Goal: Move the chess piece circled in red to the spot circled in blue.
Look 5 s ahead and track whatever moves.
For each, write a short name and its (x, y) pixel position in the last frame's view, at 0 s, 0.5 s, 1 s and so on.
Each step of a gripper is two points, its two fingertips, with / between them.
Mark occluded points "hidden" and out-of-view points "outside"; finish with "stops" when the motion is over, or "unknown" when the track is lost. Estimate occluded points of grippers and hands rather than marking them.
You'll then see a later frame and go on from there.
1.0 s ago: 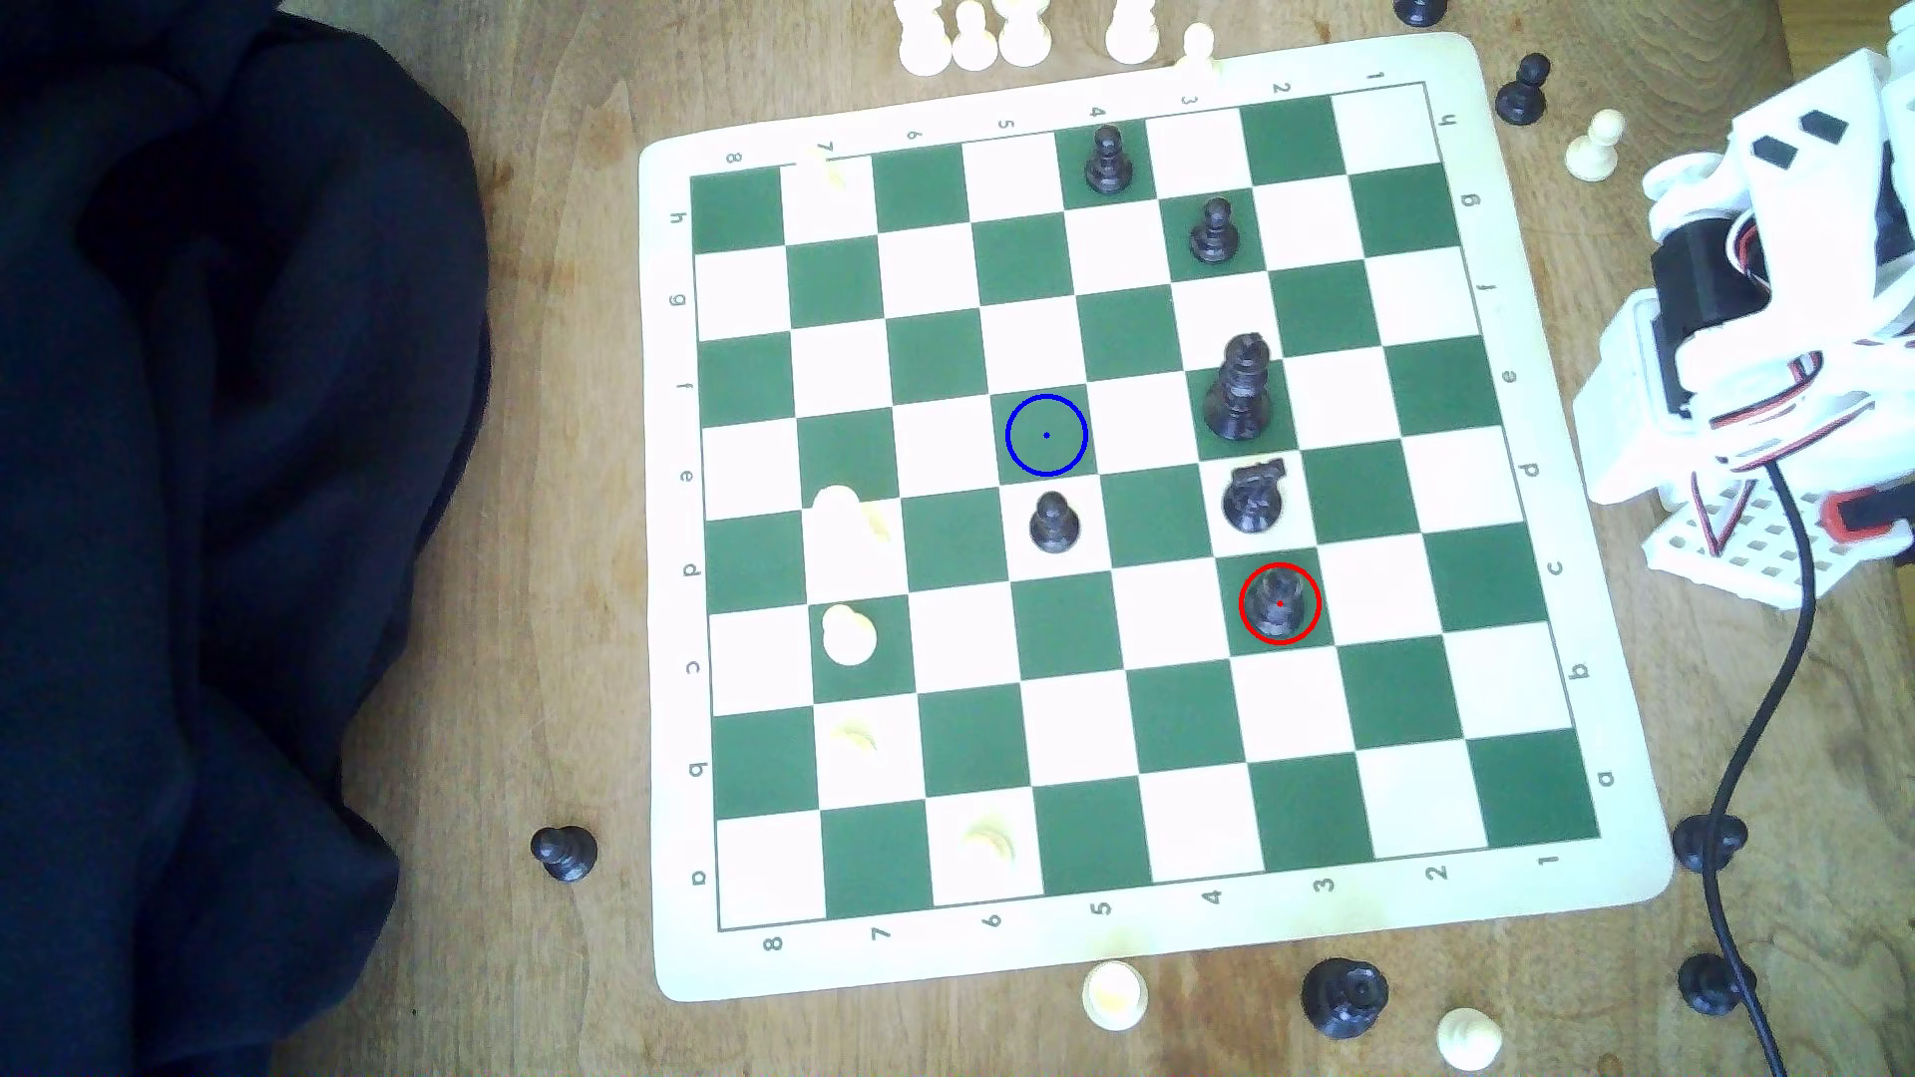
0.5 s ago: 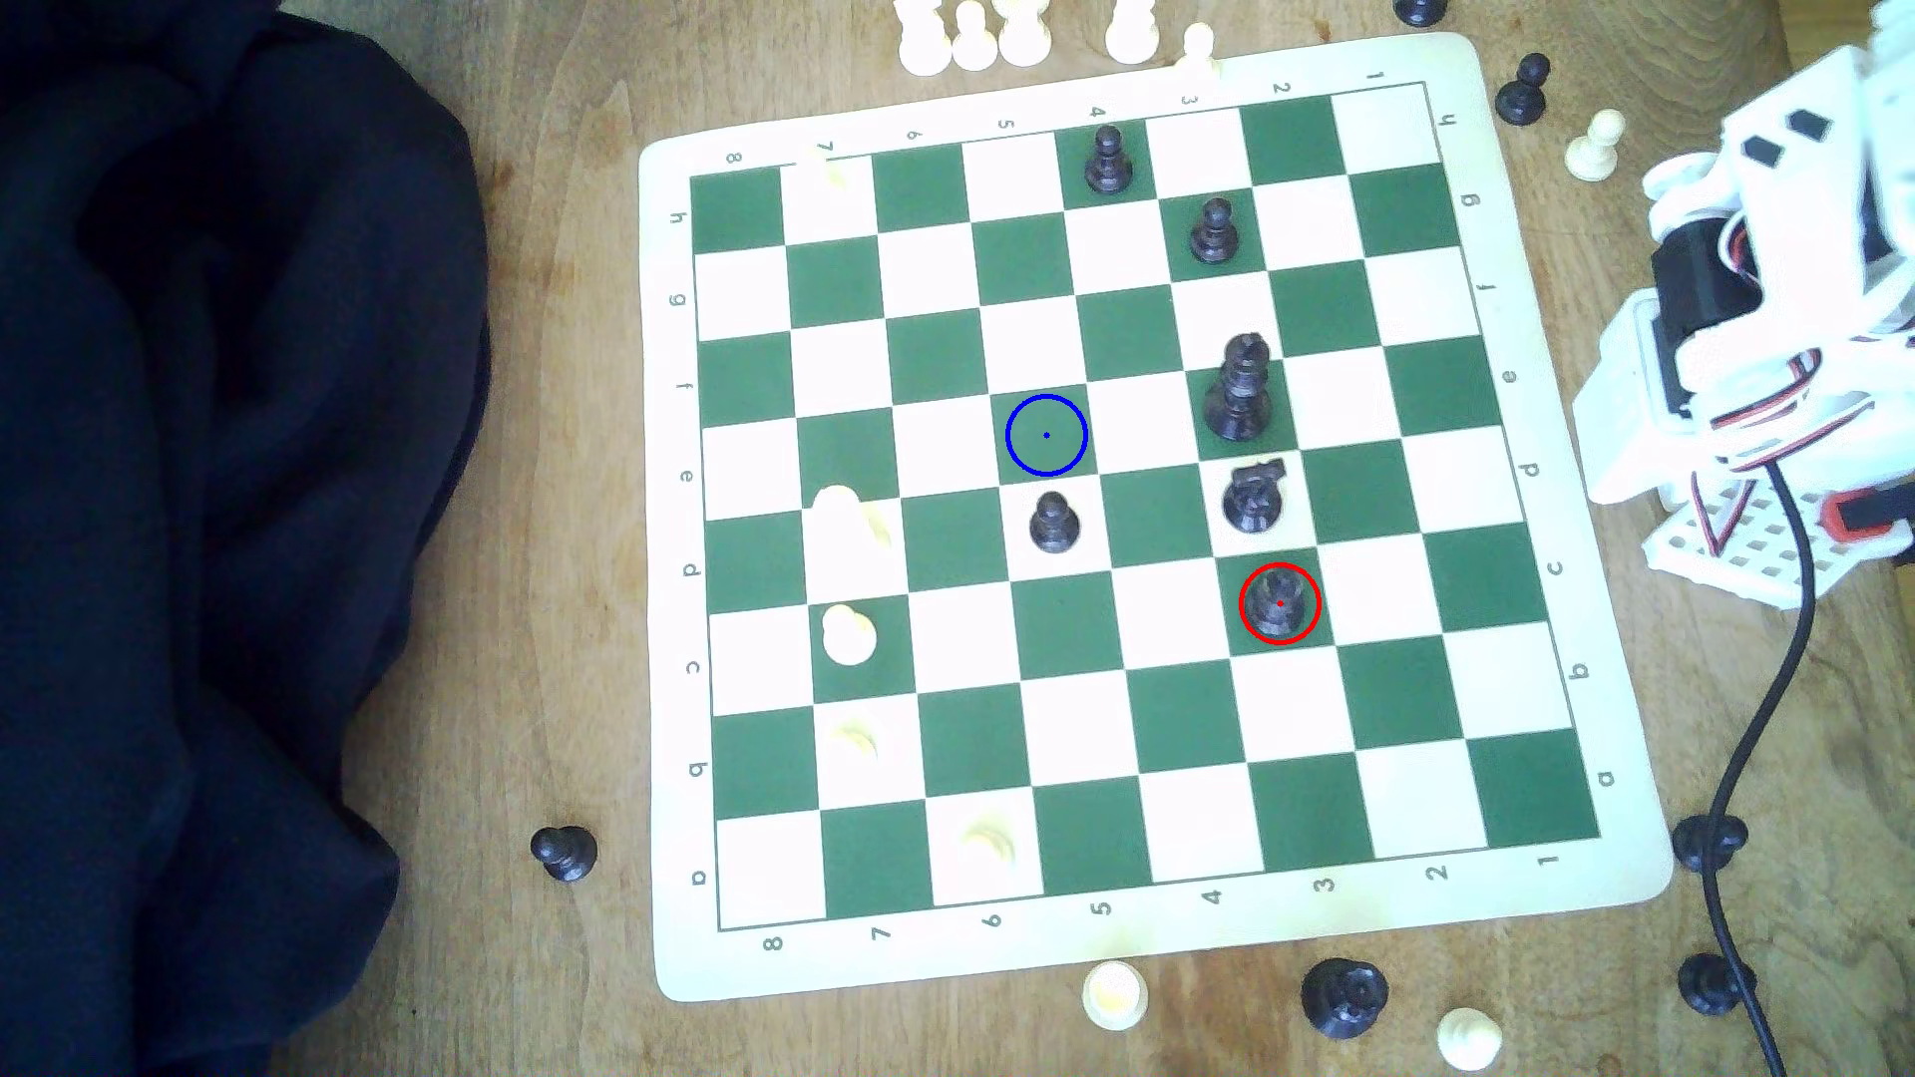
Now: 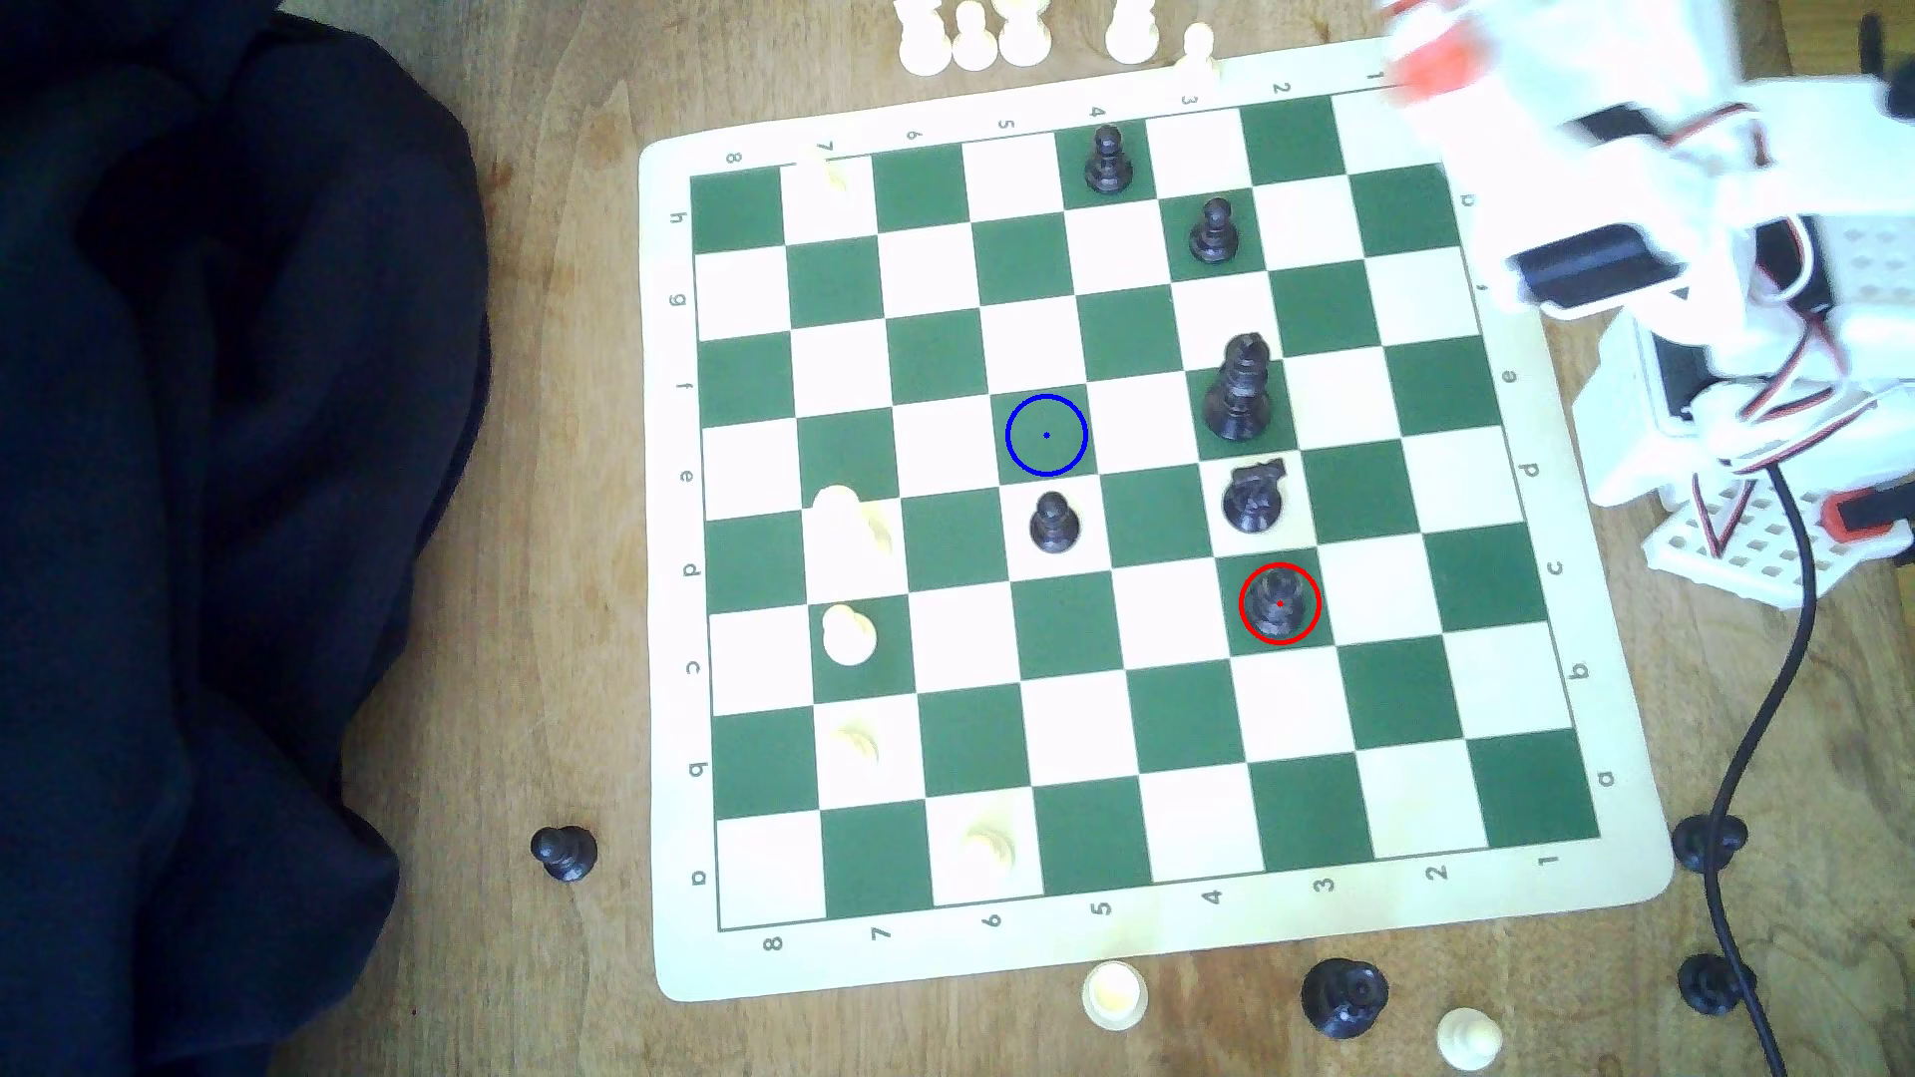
black chess piece: (1278, 604) (1278, 604) (1278, 604) (1278, 604) (1278, 604) (1278, 604) (1278, 604) (1278, 604) (1278, 602) (1242, 568) (1134, 467)
gripper: (1379, 71)/(1379, 71) (1248, 309)/(1248, 308) (1390, 504)/(1379, 482) (1393, 583)/(1368, 544) (1331, 609)/(1306, 568) (1291, 620)/(1270, 585) (1253, 631)/(1233, 597) (1256, 631)/(1237, 600) (1267, 628)/(1254, 607) (1224, 580)/(1212, 556) (1052, 412)/(1050, 388)

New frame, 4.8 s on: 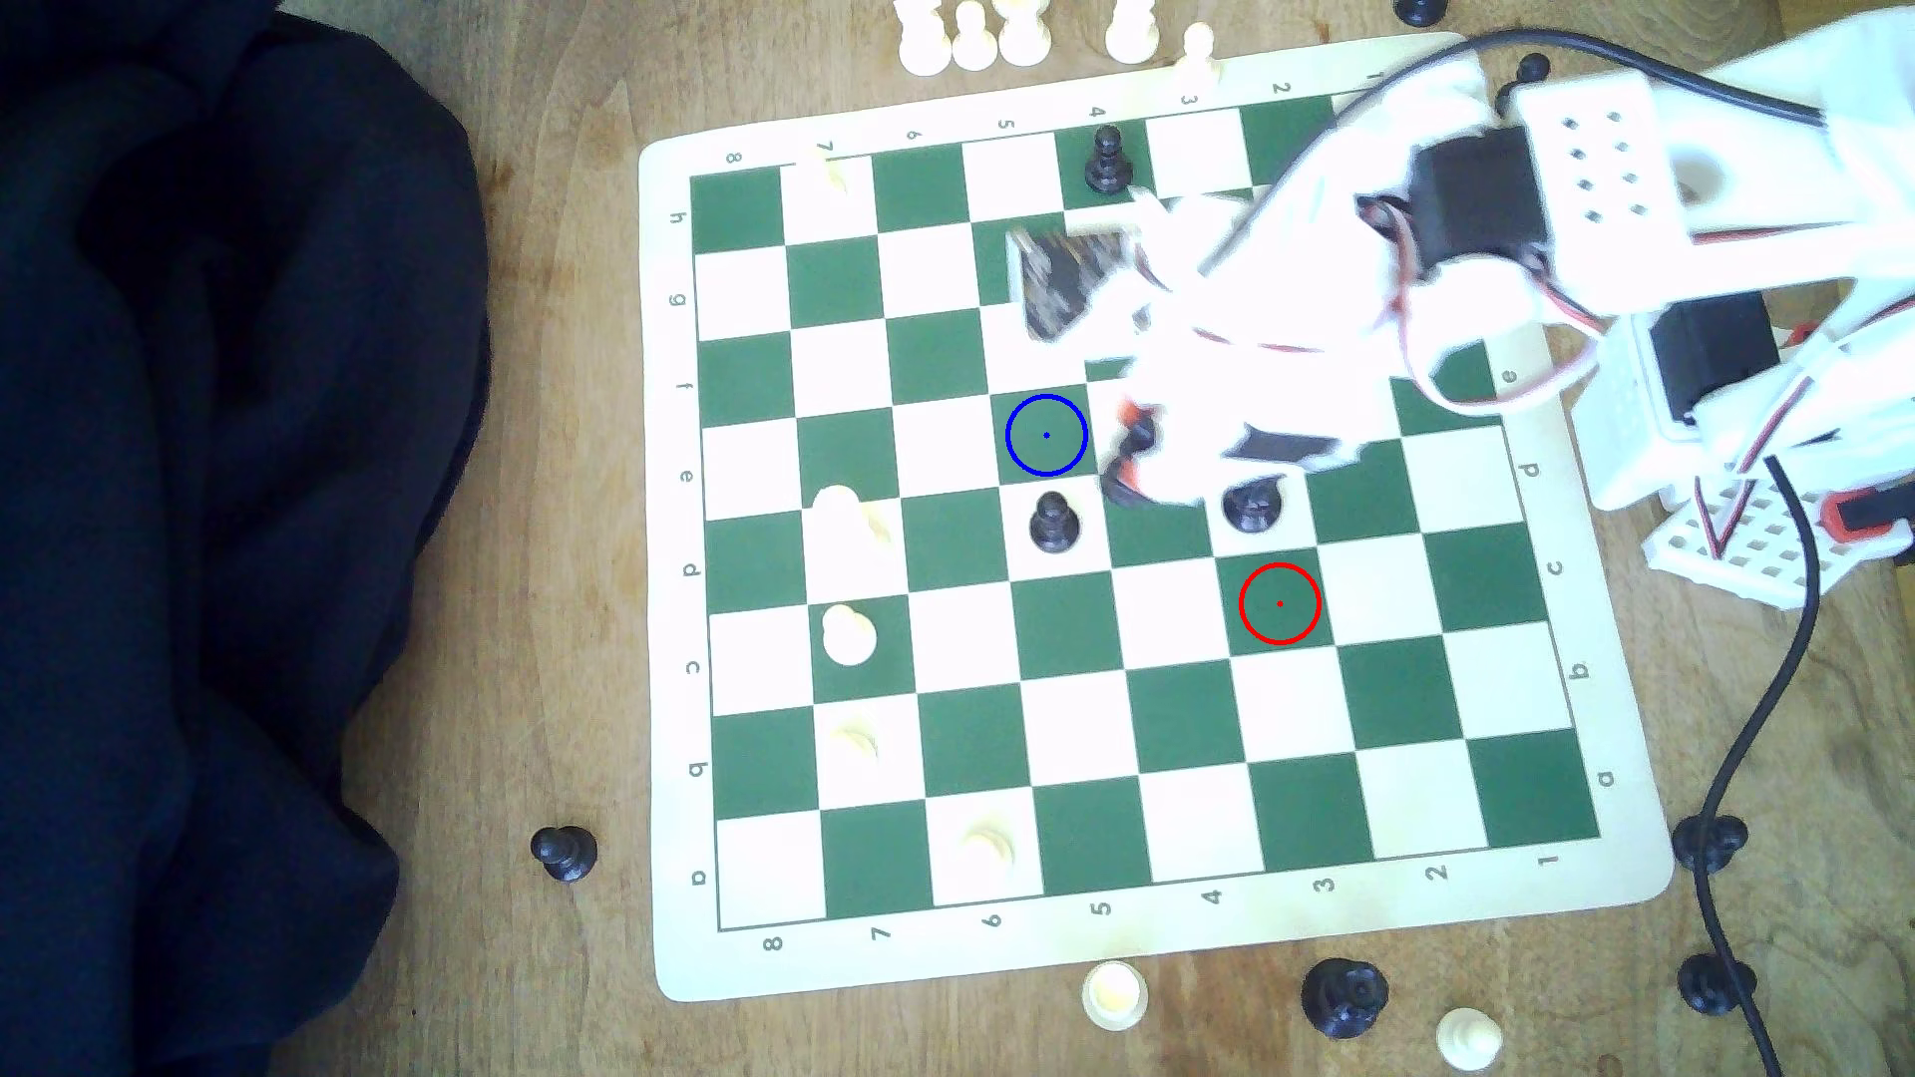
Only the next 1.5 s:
black chess piece: (1134, 467) hidden hidden (1044, 437)
gripper: (1129, 474)/(1122, 448) (1013, 408)/(1013, 385) (1005, 432)/(1004, 414) (1020, 438)/(1018, 406)

